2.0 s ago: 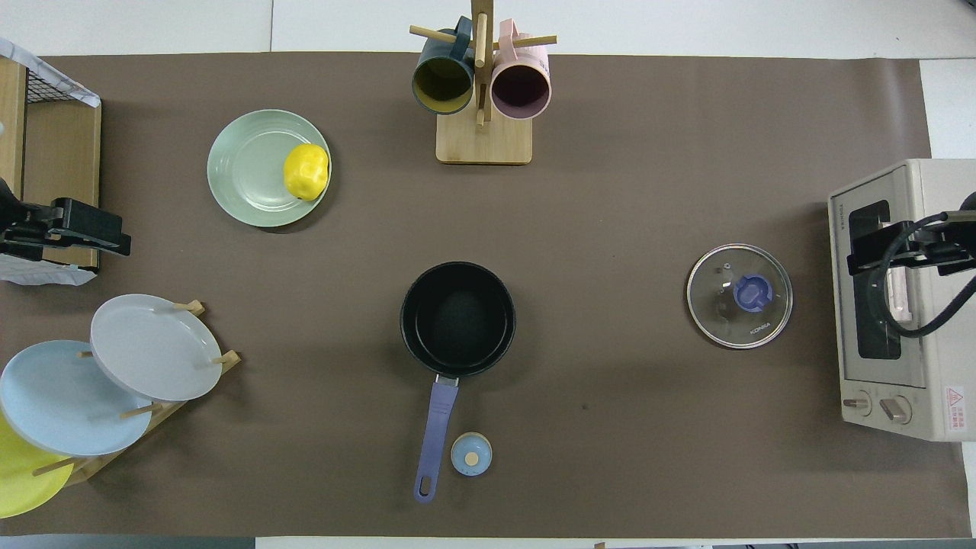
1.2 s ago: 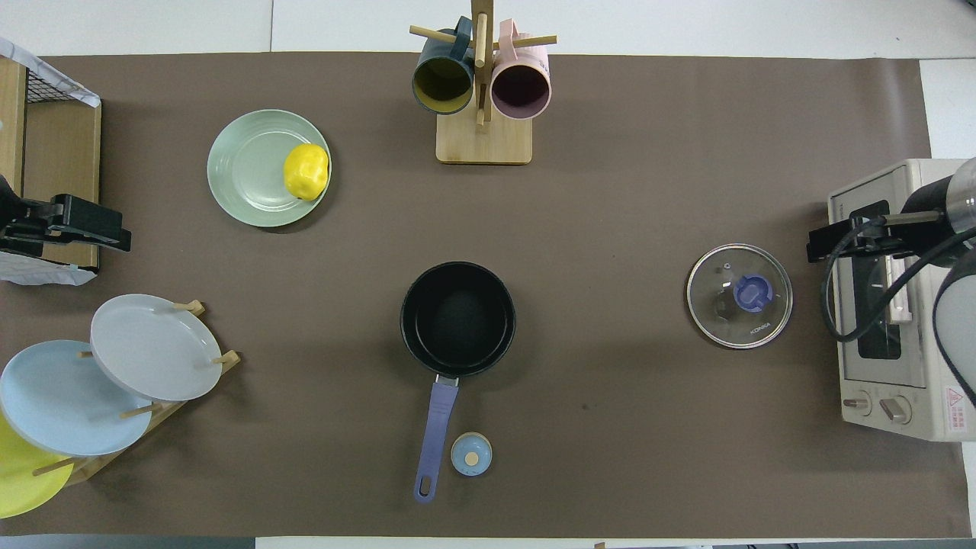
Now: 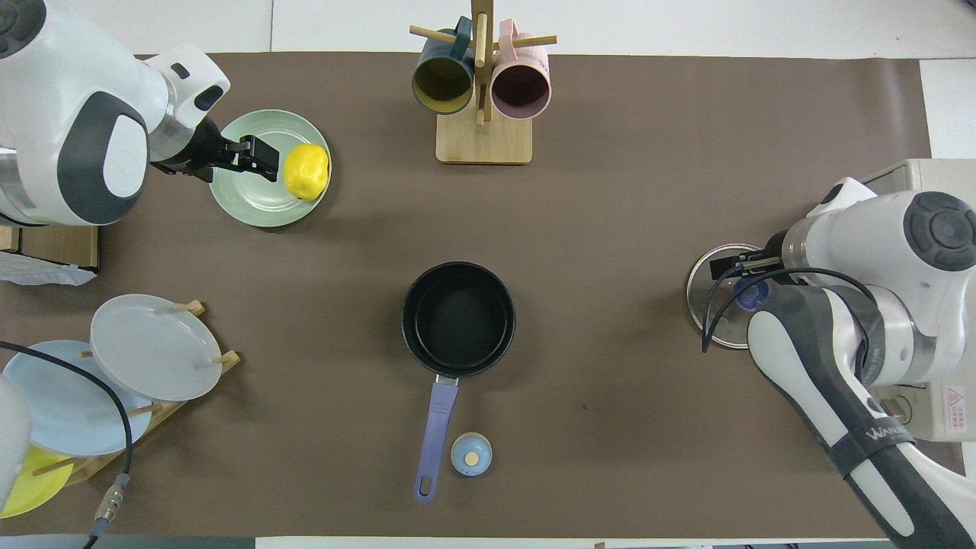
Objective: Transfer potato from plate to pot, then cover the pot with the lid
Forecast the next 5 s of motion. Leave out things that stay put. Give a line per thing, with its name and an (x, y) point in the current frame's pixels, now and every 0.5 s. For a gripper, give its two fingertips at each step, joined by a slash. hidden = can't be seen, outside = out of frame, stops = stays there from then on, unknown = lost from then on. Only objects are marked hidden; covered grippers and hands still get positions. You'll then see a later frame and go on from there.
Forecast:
yellow potato: (307, 171) (307, 171) (307, 171) (305, 172) (293, 179) (278, 193) (403, 289) (456, 324) (463, 331) hidden (444, 328)
glass lid with blue knob: (740, 296) (740, 296) (740, 296) (740, 296) (742, 294) (757, 277) (752, 261) (726, 258) (709, 262) (708, 262) (699, 262)
robot's left gripper: (269, 173)/(210, 174) (311, 164)/(258, 165) (319, 161)/(267, 161) (322, 163)/(273, 164) (311, 169)/(275, 169) (294, 172)/(247, 185) (447, 290)/(403, 302) (471, 301)/(432, 312) (478, 316)/(441, 325) (484, 319)/(447, 327) (453, 280)/(394, 292)
robot's right gripper: (773, 261)/(716, 269) (767, 272)/(713, 284) (772, 280)/(720, 296) (772, 284)/(724, 299) (764, 285)/(729, 297) (786, 263)/(747, 276) (791, 234)/(747, 252) (760, 241)/(717, 258) (738, 247)/(694, 263) stops

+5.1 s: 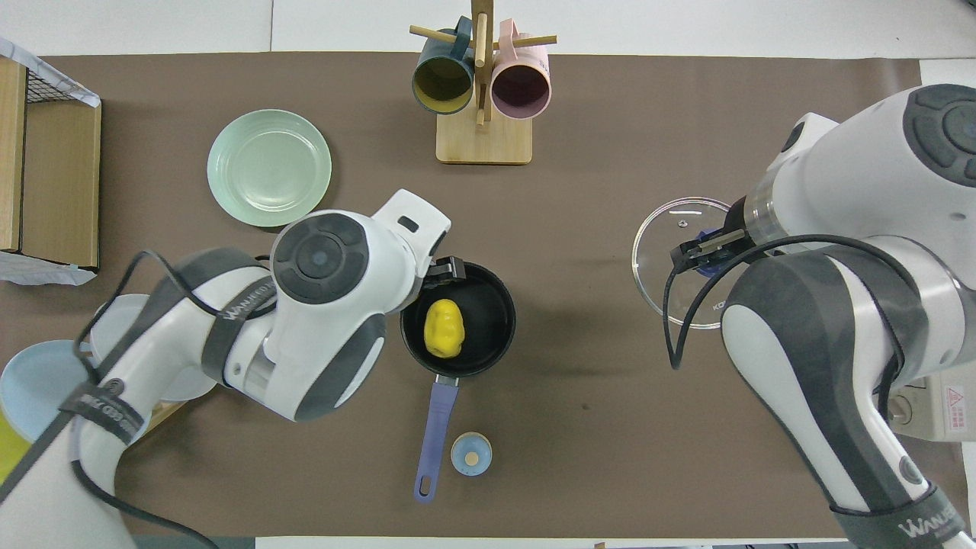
glass lid with blue knob: (698, 262) (568, 283) (464, 302) hidden hidden hidden hidden hidden hidden hidden (458, 319)
robot's left gripper: (443, 272)/(383, 284) (249, 221)/(174, 231) (146, 230)/(70, 232) (128, 241)/(47, 241) (119, 253)/(36, 254) (108, 256)/(24, 254) (105, 255)/(21, 254) stops
robot's right gripper: (727, 248)/(682, 262) (573, 274)/(523, 280) (485, 284)/(439, 288) (467, 318)/(423, 320) (472, 313)/(429, 315) stops

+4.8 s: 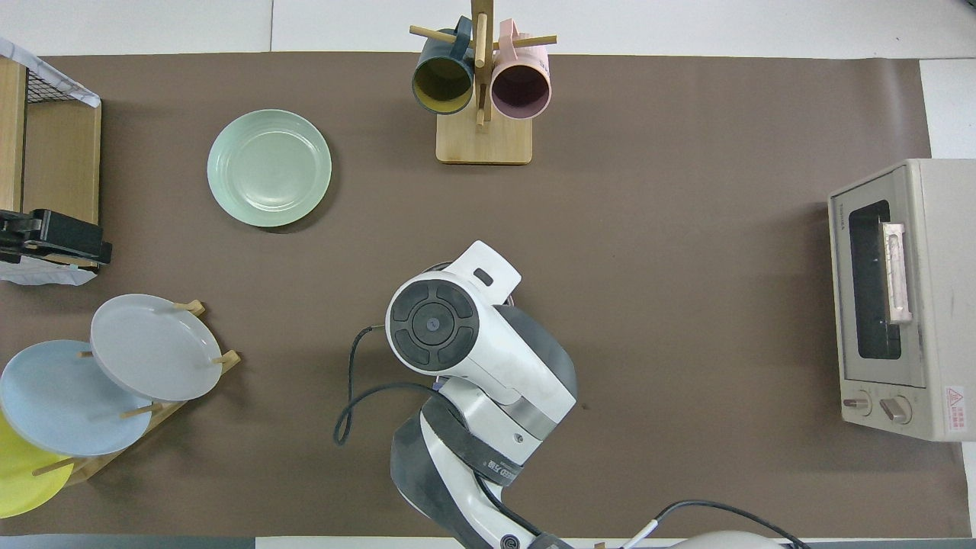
robot's right gripper: (475, 315)/(433, 318) (475, 315)/(433, 318) (485, 316)/(425, 321) (496, 306)/(434, 312) (581, 259)/(508, 261) (743, 264)/(657, 269) (863, 261)/(775, 267) (882, 257)/(794, 260) (894, 257)/(806, 258) (889, 258)/(802, 259) (905, 261)/(818, 259)

